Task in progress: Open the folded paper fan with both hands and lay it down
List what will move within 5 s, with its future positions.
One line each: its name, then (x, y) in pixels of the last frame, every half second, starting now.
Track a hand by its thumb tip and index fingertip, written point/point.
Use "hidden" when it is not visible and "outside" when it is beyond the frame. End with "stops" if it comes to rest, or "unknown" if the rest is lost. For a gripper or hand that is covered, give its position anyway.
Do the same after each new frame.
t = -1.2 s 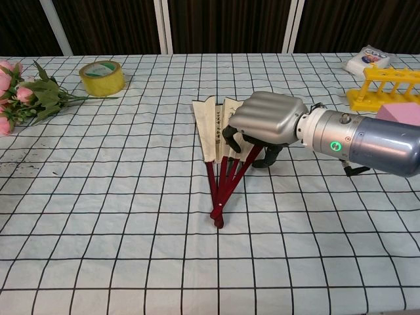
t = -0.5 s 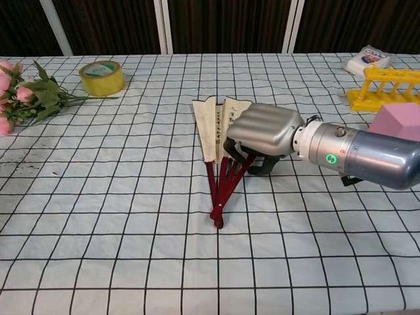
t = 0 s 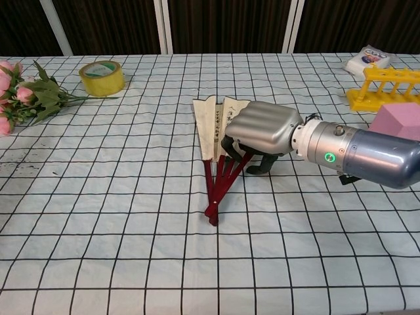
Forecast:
paper folding fan with red ribs: (229, 142) (228, 139) (225, 130) (216, 99) (202, 67) (185, 50) (172, 40) (173, 35) (177, 25) (191, 20) (210, 26)
left robot hand: outside outside outside outside (22, 99)/(21, 26) (66, 90)/(69, 22) (130, 79)/(138, 19) (148, 77)/(155, 36) (143, 65)/(149, 41) (129, 45)/(132, 25) (113, 33)/(110, 16)
right robot hand: (247, 170)/(240, 160) (245, 165)/(239, 155) (233, 148)/(236, 140) (215, 105)/(225, 97) (190, 60)/(204, 52) (159, 27)/(173, 21) (131, 3)/(145, 0) (134, 2)/(148, 0) (160, 4)/(172, 0) (212, 11)/(222, 2) (261, 18)/(274, 8)

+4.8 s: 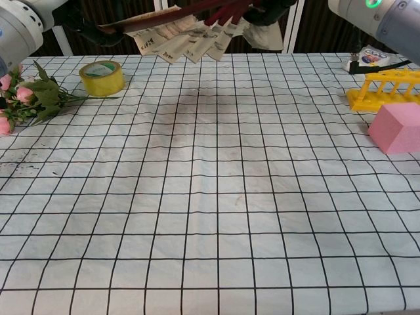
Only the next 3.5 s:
paper folding fan with red ribs: (203, 25) (222, 31) (242, 44) (258, 63) (273, 86) (292, 108) (295, 122) (296, 127)
left robot hand: (122, 37)/(120, 18) (100, 33)/(98, 17) (94, 43)/(90, 29) (107, 64)/(102, 53) (113, 89)/(106, 81) (110, 108)/(96, 105) (106, 110)/(91, 109) (79, 118)/(84, 71)
right robot hand: (244, 16)/(255, 5) (283, 25)/(297, 15) (313, 41)/(326, 33) (331, 62)/(345, 55) (343, 83)/(355, 74) (359, 107)/(360, 94) (364, 139)/(331, 84) (388, 157)/(343, 88)

